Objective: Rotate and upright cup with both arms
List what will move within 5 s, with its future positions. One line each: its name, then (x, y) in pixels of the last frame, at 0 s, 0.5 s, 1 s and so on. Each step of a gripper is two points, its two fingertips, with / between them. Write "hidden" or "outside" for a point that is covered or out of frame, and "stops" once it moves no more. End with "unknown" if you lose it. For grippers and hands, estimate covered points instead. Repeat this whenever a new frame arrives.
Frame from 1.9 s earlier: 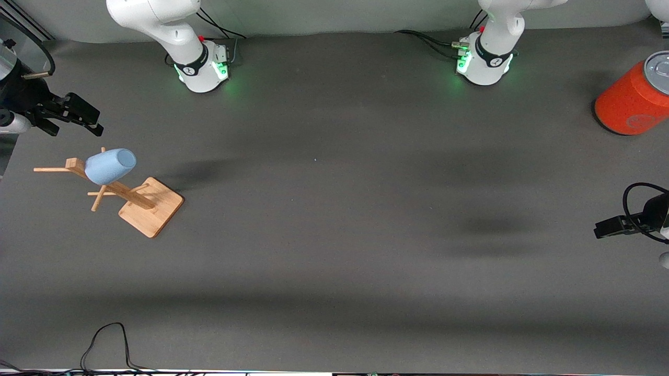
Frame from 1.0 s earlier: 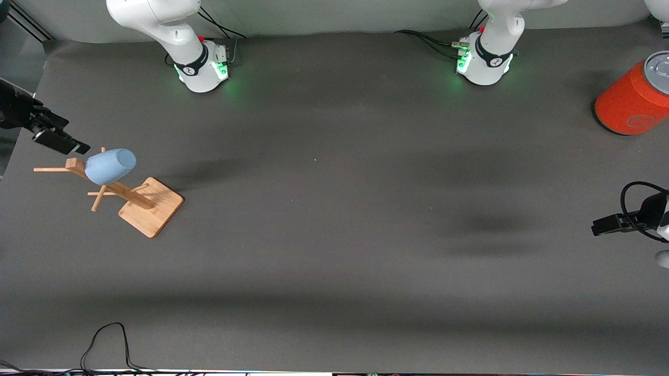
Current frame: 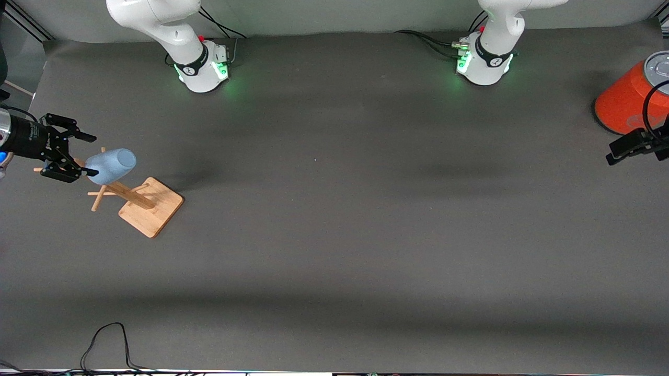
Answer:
light blue cup: (111, 166) (111, 166) (111, 166) (112, 166) (117, 165) (129, 163) (193, 161) (270, 166) (303, 175) (335, 184) (348, 183)
robot's right gripper: (95, 141)/(97, 172) (108, 147)/(110, 178) (114, 153)/(115, 183) (117, 158)/(119, 183) (118, 157)/(118, 182) (132, 154)/(131, 181) (197, 153)/(196, 181) (271, 157)/(273, 183) (315, 168)/(320, 191) (328, 175)/(335, 196) (340, 178)/(346, 198)

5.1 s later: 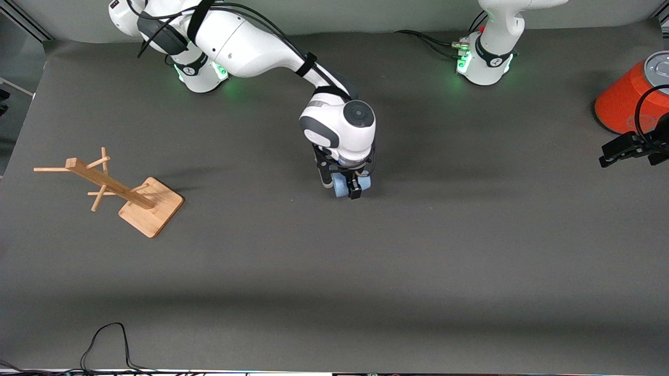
robot's left gripper: (603, 164)/(649, 161) (601, 165)/(647, 163) (598, 166)/(643, 164) (530, 176)/(572, 173) (410, 198)/(447, 186) (339, 205)/(368, 191) (331, 207)/(357, 196) (333, 198)/(358, 192) (343, 194)/(357, 193) (351, 193)/(358, 193) (365, 197)/(368, 197)
robot's right gripper: (344, 175)/(350, 196) (345, 172)/(353, 196) (312, 170)/(326, 198) (202, 193)/(221, 222) (127, 187)/(158, 204) (63, 170)/(98, 174) (76, 172)/(110, 175) (76, 172)/(111, 175) (75, 169)/(110, 172) (76, 169)/(111, 172) (86, 169)/(121, 171)

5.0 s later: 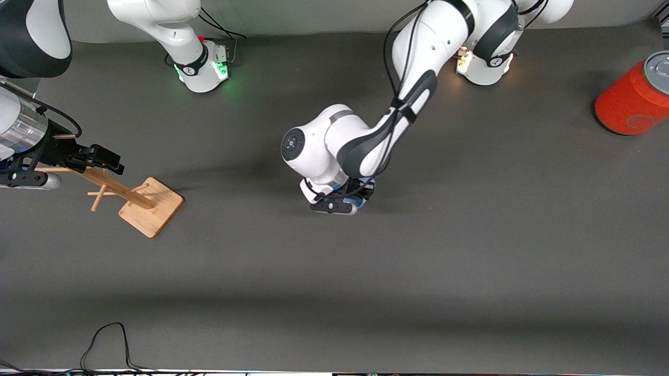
light blue cup: (352, 195) (354, 203) (355, 211) (356, 219) (355, 211) (357, 207) stops
robot's left gripper: (364, 196)/(367, 197) (380, 210)/(383, 210) (367, 227)/(370, 226) (365, 222)/(368, 221) (362, 213)/(365, 212) (355, 216)/(377, 210) (362, 219)/(392, 209) (417, 231)/(453, 223) (521, 229)/(562, 224) (550, 196)/(592, 190) (576, 161)/(617, 153)
robot's right gripper: (86, 169)/(121, 171) (90, 171)/(124, 173) (89, 171)/(124, 173) (89, 170)/(123, 172) (88, 170)/(122, 172) (86, 168)/(121, 169) (80, 164)/(115, 166) (64, 157)/(99, 160) stops

